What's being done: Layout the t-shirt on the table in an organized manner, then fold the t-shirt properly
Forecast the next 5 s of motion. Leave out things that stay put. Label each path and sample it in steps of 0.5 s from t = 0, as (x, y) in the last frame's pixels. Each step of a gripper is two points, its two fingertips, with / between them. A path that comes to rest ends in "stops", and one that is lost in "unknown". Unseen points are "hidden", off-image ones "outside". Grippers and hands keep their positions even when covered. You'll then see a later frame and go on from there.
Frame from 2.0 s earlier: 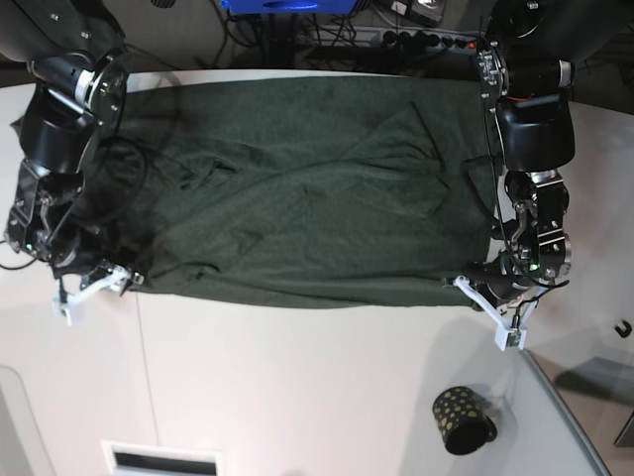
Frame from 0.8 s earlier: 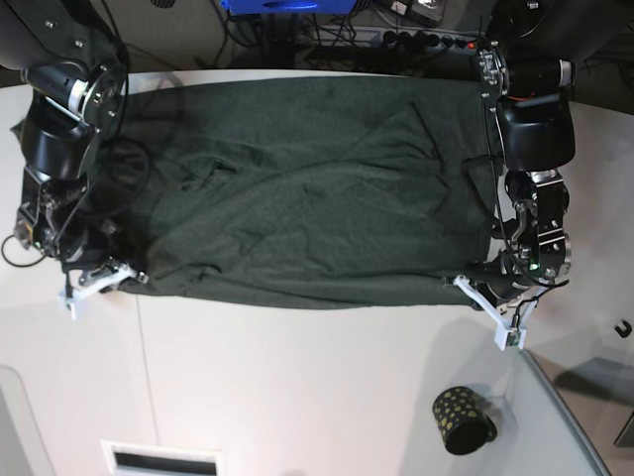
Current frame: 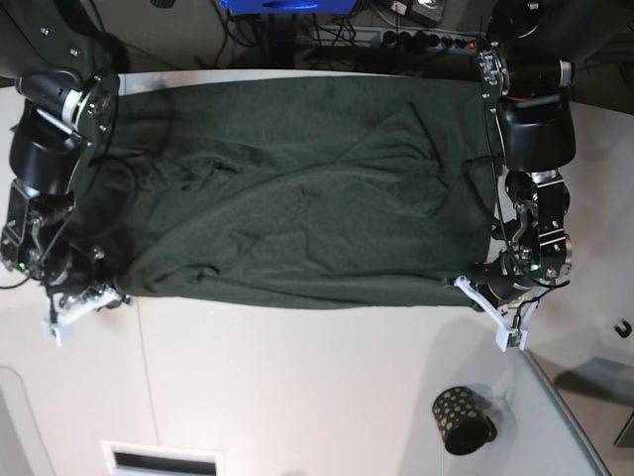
dark green t-shirt: (281, 190) (281, 191) (281, 191) (281, 191) (282, 193) (283, 196) (283, 198) (272, 191) (265, 173) (260, 169) (258, 167)
robot's left gripper: (479, 305)/(478, 305) (479, 311)/(478, 311) (481, 311)/(479, 311) (481, 311)/(479, 311) (481, 311)/(479, 311) (481, 311)/(480, 311) (491, 330)/(489, 330) (487, 297)/(486, 297) (477, 235)/(476, 235) (477, 208)/(475, 207) (474, 181)/(472, 180)
robot's right gripper: (118, 308)/(117, 307) (127, 308)/(108, 298) (133, 292)/(115, 282) (136, 293)/(119, 283) (147, 301)/(130, 291) (128, 293)/(127, 293) (106, 315)/(105, 314) (82, 307)/(81, 306) (70, 258)/(69, 258) (80, 215)/(79, 215) (80, 198)/(79, 198)

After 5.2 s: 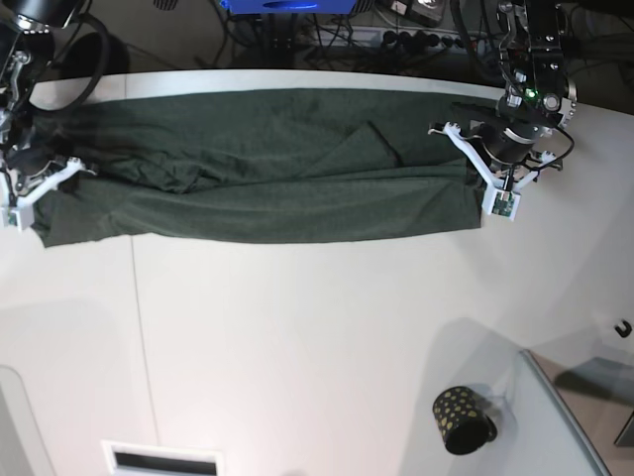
robot's left gripper: (474, 181)/(473, 181) (472, 172)/(470, 171) (475, 178)/(473, 178) (466, 161)/(464, 161) (472, 155)/(471, 155) (468, 142)/(467, 141) (469, 142)/(467, 142) (471, 142)/(469, 142) (471, 143)/(469, 142) (471, 143)/(470, 142) (471, 135)/(470, 135)
robot's right gripper: (77, 194)/(76, 194) (75, 186)/(74, 186) (68, 217)/(67, 217) (59, 184)/(58, 184) (75, 166)/(74, 166) (84, 161)/(83, 161) (64, 189)/(42, 182) (49, 243)/(32, 230) (62, 230)/(49, 220) (52, 230)/(52, 230) (41, 231)/(41, 231)

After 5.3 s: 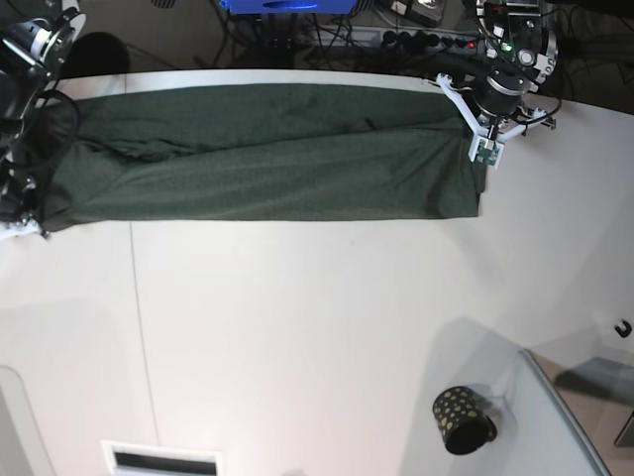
dark green t-shirt: (256, 155) (255, 155) (255, 156) (255, 156) (255, 156) (255, 156) (255, 156) (254, 157) (250, 160) (246, 162) (239, 163)
robot's left gripper: (473, 136)/(471, 135) (488, 153)/(461, 145) (483, 160)/(451, 151) (527, 162)/(495, 159) (532, 163)/(486, 158) (489, 168)/(445, 163) (449, 162)/(433, 162) (508, 178)/(506, 178) (483, 189)/(481, 188) (374, 194)/(372, 193) (311, 183)/(309, 182)
robot's right gripper: (36, 233)/(35, 233) (25, 252)/(8, 238) (50, 231)/(49, 230) (46, 229)/(46, 228) (39, 223)/(39, 223) (40, 219)/(39, 218) stops

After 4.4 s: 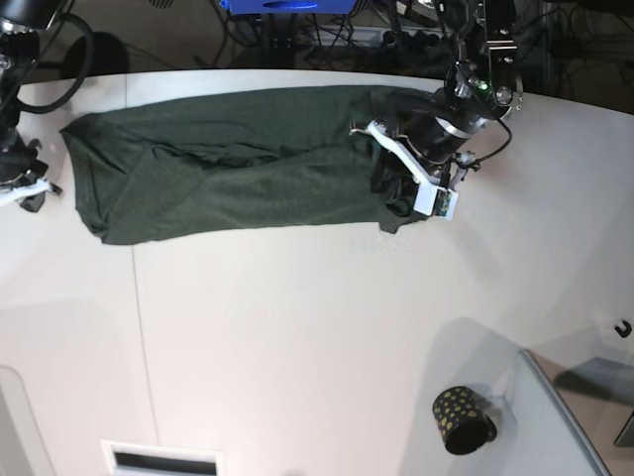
dark green t-shirt: (248, 162) (241, 162) (235, 163) stops
robot's left gripper: (382, 190)/(379, 189) (319, 181)/(317, 180) (285, 187)/(282, 187) (267, 195)/(264, 194) (271, 194)/(264, 192) (228, 196)/(199, 181) (468, 201)/(468, 201) (604, 120)/(604, 120) (596, 107)/(596, 107) (595, 107)/(595, 107) (587, 97)/(587, 97)
robot's right gripper: (40, 215)/(40, 215) (40, 215)/(40, 215) (39, 215)/(39, 215) (39, 215)/(39, 215) (39, 215)/(39, 215) (39, 215)/(39, 215) (163, 219)/(162, 219) (314, 185)/(287, 208) (320, 174)/(295, 193) (293, 166)/(291, 168) (264, 151)/(262, 153)

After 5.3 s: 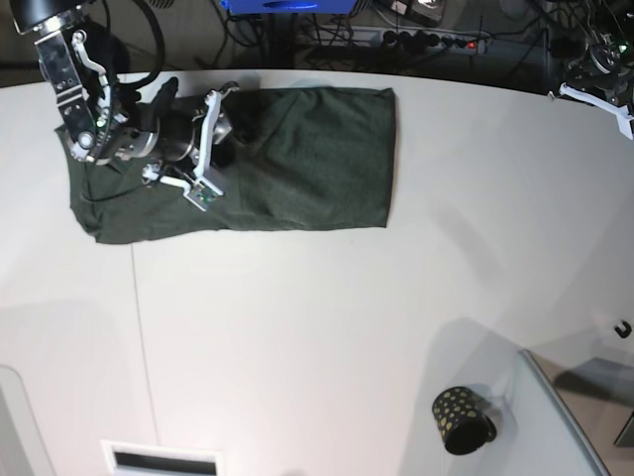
robot's left gripper: (587, 98)/(587, 98) (587, 98)/(587, 98) (588, 98)/(588, 98) (588, 97)/(588, 97) (588, 97)/(588, 97) (582, 88)/(582, 88) (582, 89)/(582, 89) (536, 128)/(536, 128) (443, 162)/(443, 162) (394, 182)/(394, 182) (349, 196)/(349, 196)
robot's right gripper: (261, 140)/(242, 158) (228, 221)/(200, 235) (265, 207)/(238, 223) (258, 207)/(232, 222) (247, 214)/(246, 215) (246, 234)/(245, 235) (212, 249)/(184, 259) (68, 222)/(30, 215) (70, 197)/(41, 179) (126, 193)/(93, 183) (141, 164)/(104, 162)

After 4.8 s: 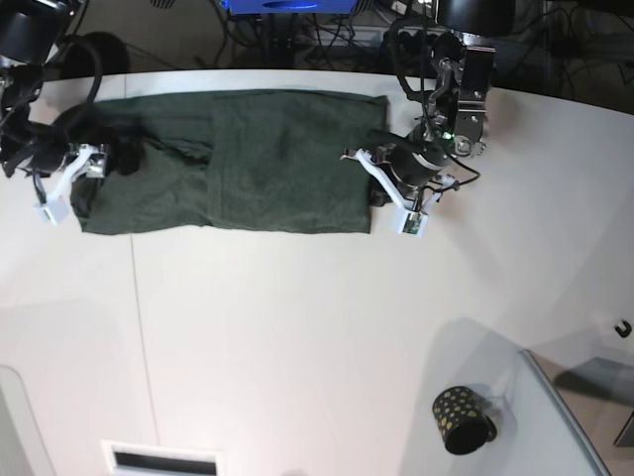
dark green t-shirt: (227, 162) (222, 157) (210, 154) (212, 153) (237, 153) (249, 152) (254, 151) stops
robot's left gripper: (368, 198)/(368, 198) (358, 198)/(358, 198) (320, 185)/(320, 185) (319, 185)/(319, 185) (316, 188)/(316, 188) (317, 187)/(317, 187) (321, 186)/(321, 186) (468, 165)/(468, 165) (553, 138)/(553, 138) (561, 138)/(561, 138) (558, 129)/(558, 129)
robot's right gripper: (140, 164)/(103, 161) (136, 164)/(115, 163) (119, 177)/(115, 177) (135, 187)/(130, 188) (205, 184)/(200, 187) (265, 173)/(261, 176) (275, 167)/(257, 175) (307, 157)/(280, 173) (317, 159)/(292, 185) (239, 173)/(206, 197) (255, 142)/(241, 154)

